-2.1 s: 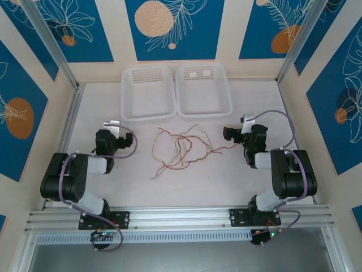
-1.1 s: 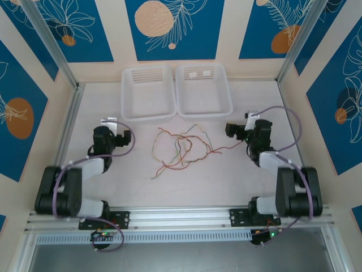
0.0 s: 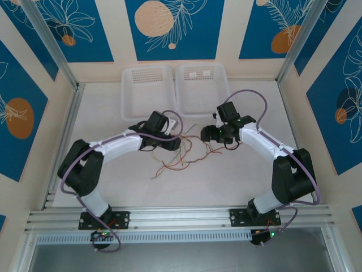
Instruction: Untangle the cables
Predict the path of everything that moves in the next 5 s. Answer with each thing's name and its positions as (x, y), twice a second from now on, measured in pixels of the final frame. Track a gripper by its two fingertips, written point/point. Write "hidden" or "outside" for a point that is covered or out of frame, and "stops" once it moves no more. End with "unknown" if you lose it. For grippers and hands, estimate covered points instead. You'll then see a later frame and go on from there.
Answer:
red cable: (188, 150) (188, 153) (186, 149) (183, 141) (182, 138) (183, 138) (181, 138) (178, 137) stops
yellow-green cable: (179, 147) (177, 147) (176, 140) (179, 128) (181, 123) (182, 123) (180, 123) (176, 122) stops
robot's left gripper: (169, 141)/(178, 144) (180, 138)/(180, 138) (178, 128)/(178, 128) (176, 117)/(177, 117) (173, 108)/(173, 108) (176, 107)/(177, 107) (173, 110)/(173, 110) (167, 110)/(167, 110) stops
robot's right gripper: (204, 138)/(218, 139) (206, 132)/(223, 134) (209, 124)/(227, 126) (217, 122)/(234, 125) (214, 119)/(224, 123) (199, 130)/(205, 129) (203, 124)/(213, 124) (206, 134)/(214, 135) (196, 138)/(202, 137) (196, 132)/(199, 132) (195, 132)/(196, 132)

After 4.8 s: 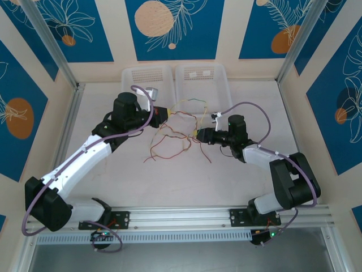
red cable: (178, 137) (178, 136) (177, 136) (176, 137) (175, 137) (176, 134) (184, 131) (188, 135) (187, 135) (187, 141) (188, 140)
yellow-green cable: (176, 122) (176, 122) (175, 122) (174, 122) (173, 122) (174, 122) (178, 117) (181, 125) (179, 126) (179, 132) (180, 135)
robot's left gripper: (169, 111)/(169, 111) (169, 111)/(169, 111) (162, 112)/(163, 112) (163, 112)/(163, 112) (164, 112)/(164, 112) (164, 112)/(164, 112) (162, 114)/(162, 114) (152, 119)/(152, 119) (148, 122)/(150, 122) (151, 116)/(160, 123) (160, 109)/(170, 120)
robot's right gripper: (194, 133)/(198, 132) (197, 132)/(197, 132) (207, 129)/(207, 129) (190, 139)/(195, 138) (186, 135)/(188, 135) (189, 131)/(189, 131) (207, 127)/(207, 127) (222, 131)/(222, 131) (221, 131)/(221, 131) (214, 128)/(214, 128) (211, 130)/(211, 130)

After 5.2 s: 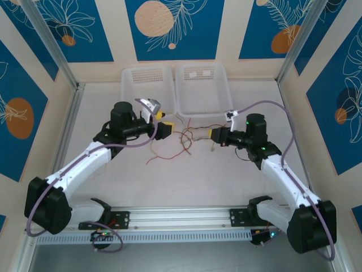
red cable: (188, 138) (191, 137) (194, 136) (198, 137) (198, 137) (198, 137) (198, 137) (198, 137) (197, 137) (200, 144) (199, 144)
yellow-green cable: (180, 134) (181, 136) (181, 137) (183, 138) (183, 138) (183, 138) (183, 138) (183, 138) (183, 140) (186, 148) (187, 149)
robot's left gripper: (165, 115)/(174, 125) (168, 124)/(177, 131) (175, 125)/(187, 127) (183, 126)/(185, 126) (184, 125)/(184, 125) (179, 121)/(187, 123) (182, 123)/(194, 122) (186, 123)/(186, 123) (186, 115)/(186, 115) (185, 125)/(185, 125) (187, 124)/(187, 124)
robot's right gripper: (208, 132)/(210, 132) (194, 135)/(202, 133) (195, 148)/(195, 148) (195, 155)/(195, 155) (201, 149)/(212, 142) (207, 136)/(218, 133) (207, 135)/(218, 134) (210, 136)/(221, 133) (211, 134)/(222, 133) (205, 127)/(213, 130) (191, 126)/(199, 129)

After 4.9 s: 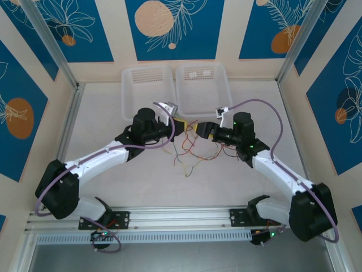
red cable: (200, 144) (198, 143) (198, 135) (198, 123) (201, 129) (204, 134) (173, 142) (174, 144) (181, 148) (186, 151) (185, 153)
yellow-green cable: (187, 149) (186, 148) (187, 142) (187, 134) (184, 135) (180, 135) (154, 138) (157, 139) (164, 142) (168, 143) (169, 143)
robot's left gripper: (187, 123)/(187, 123) (186, 124)/(186, 124) (186, 126)/(186, 126) (181, 126)/(181, 126) (172, 125)/(172, 125) (159, 125)/(159, 125) (124, 124)/(124, 124) (135, 125)/(135, 125) (148, 127)/(148, 127) stops
robot's right gripper: (194, 127)/(201, 129) (185, 119)/(186, 120) (196, 113)/(197, 113) (226, 109)/(226, 109) (244, 122)/(244, 122) (251, 127)/(251, 127) (267, 130)/(267, 130) (219, 123)/(223, 125) (188, 144)/(194, 142) (189, 153)/(197, 151) (190, 164)/(191, 163)

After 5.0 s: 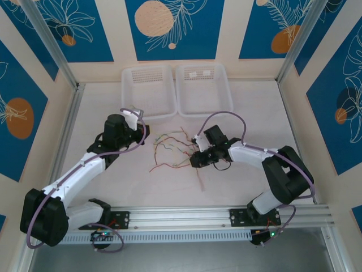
red cable: (185, 153) (194, 155) (205, 139) (211, 134) (211, 135) (209, 140) stops
yellow-green cable: (169, 143) (172, 143) (182, 140) (184, 136) (184, 136) (182, 137) (182, 137) (181, 140) (179, 146) (177, 151) (177, 153)
robot's left gripper: (150, 127)/(150, 127) (152, 126)/(152, 126) (171, 135)/(171, 135) (170, 132)/(170, 132) (162, 129)/(162, 129) (160, 128)/(160, 128) (158, 126)/(166, 130) (150, 120)/(164, 126) (176, 127)/(182, 136) (188, 135)/(192, 144) (193, 143)/(194, 147)
robot's right gripper: (190, 164)/(191, 163) (188, 155)/(188, 155) (191, 136)/(191, 136) (210, 129)/(210, 129) (223, 130)/(223, 130) (203, 139)/(203, 139) (197, 136)/(197, 136) (198, 139)/(198, 139) (196, 146)/(196, 146) (196, 143)/(196, 143) (199, 141)/(199, 141)

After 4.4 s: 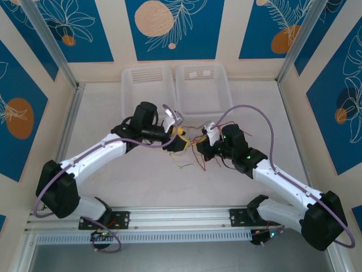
red cable: (209, 141) (209, 141) (210, 141) (210, 141) (210, 142) (210, 143) (211, 142) (212, 141) (210, 139) (206, 134) (208, 132)
yellow-green cable: (178, 151) (177, 153) (176, 155) (176, 157) (176, 159) (177, 160) (178, 157) (179, 152) (178, 150) (175, 149) (180, 148)
robot's left gripper: (185, 134)/(190, 144) (193, 142)/(194, 146) (196, 146)/(196, 147) (194, 140)/(197, 148) (193, 138)/(196, 145) (196, 143)/(198, 149) (198, 146)/(198, 146) (194, 143)/(194, 143) (191, 139)/(191, 139) (192, 139)/(192, 139) (187, 139)/(187, 139)
robot's right gripper: (196, 143)/(196, 143) (198, 141)/(198, 141) (199, 141)/(199, 141) (200, 143)/(200, 143) (203, 145)/(203, 145) (203, 145)/(203, 145) (204, 145)/(204, 145) (214, 140)/(232, 132) (208, 133)/(215, 138) (194, 132)/(198, 136) (207, 127)/(208, 127)

